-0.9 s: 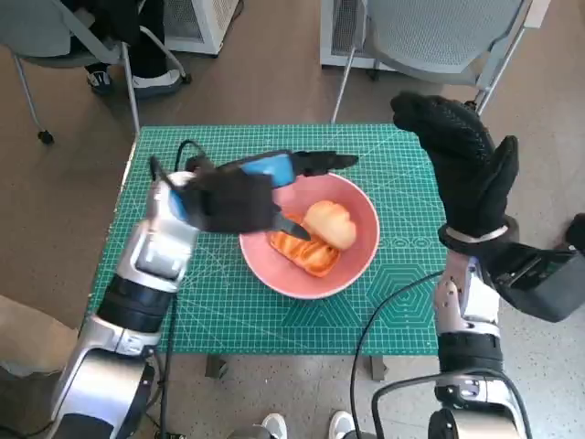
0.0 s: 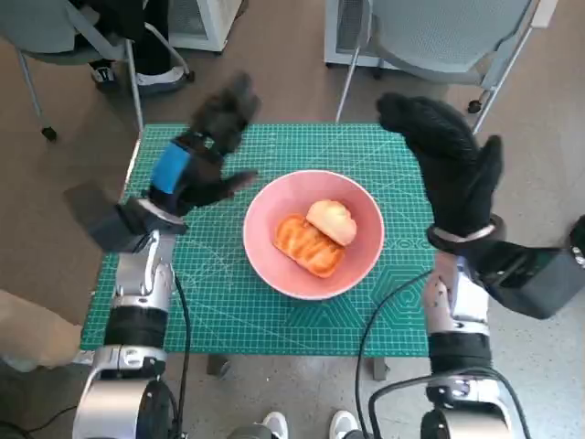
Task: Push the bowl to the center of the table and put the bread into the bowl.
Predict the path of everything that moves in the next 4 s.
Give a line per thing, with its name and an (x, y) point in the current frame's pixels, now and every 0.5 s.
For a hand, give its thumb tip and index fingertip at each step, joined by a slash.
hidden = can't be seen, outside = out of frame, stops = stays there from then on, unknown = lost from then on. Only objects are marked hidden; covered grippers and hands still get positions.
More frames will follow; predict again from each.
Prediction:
left robot hand: (255, 174)/(256, 100) (226, 142)/(216, 57) (219, 140)/(210, 47) (223, 147)/(216, 48) (218, 145)/(209, 33) (217, 129)/(209, 19) (215, 127)/(207, 16) (215, 123)/(210, 12) (213, 121)/(211, 14)
right robot hand: (495, 138)/(380, 102) (493, 117)/(368, 82) (501, 91)/(364, 56) (503, 80)/(364, 45) (500, 78)/(361, 43) (495, 78)/(359, 44) (500, 78)/(364, 42) (506, 77)/(368, 39) (493, 84)/(364, 47)

